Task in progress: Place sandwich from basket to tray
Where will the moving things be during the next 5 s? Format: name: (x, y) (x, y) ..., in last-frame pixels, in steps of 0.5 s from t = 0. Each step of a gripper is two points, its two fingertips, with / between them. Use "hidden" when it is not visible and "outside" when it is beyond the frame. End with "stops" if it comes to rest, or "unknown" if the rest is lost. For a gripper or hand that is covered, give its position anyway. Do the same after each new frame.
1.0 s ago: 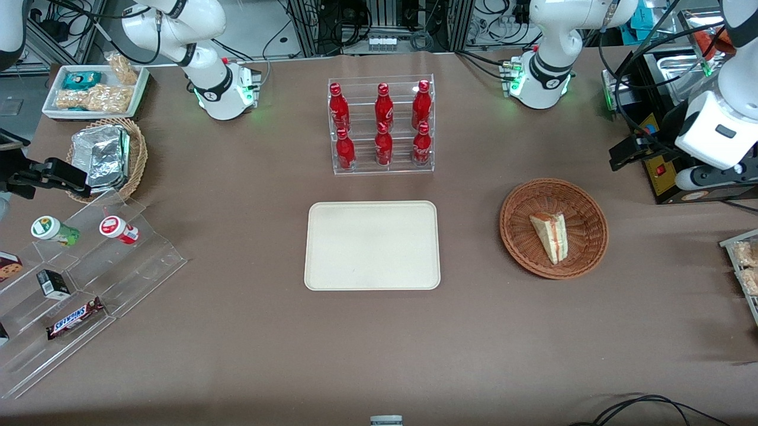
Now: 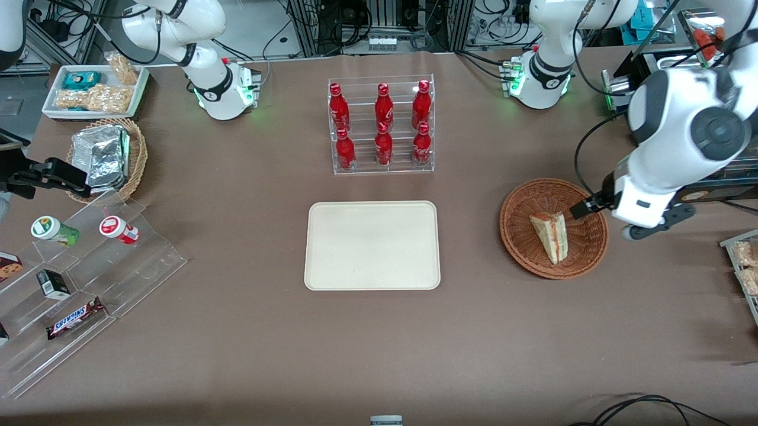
triangular sandwich: (550, 235) (550, 235) (550, 236) (551, 240) (550, 241) (522, 244) (454, 249) (385, 255) (379, 256) stops
right gripper: (611, 225)/(629, 227) (586, 235)/(605, 237) (562, 243)/(582, 243) (550, 243)/(569, 241) (548, 243)/(565, 240) (520, 244)/(538, 241) (448, 247)/(466, 246) (376, 251)/(394, 250) (377, 255)/(400, 259) (493, 224)/(515, 226) (613, 191)/(634, 191)

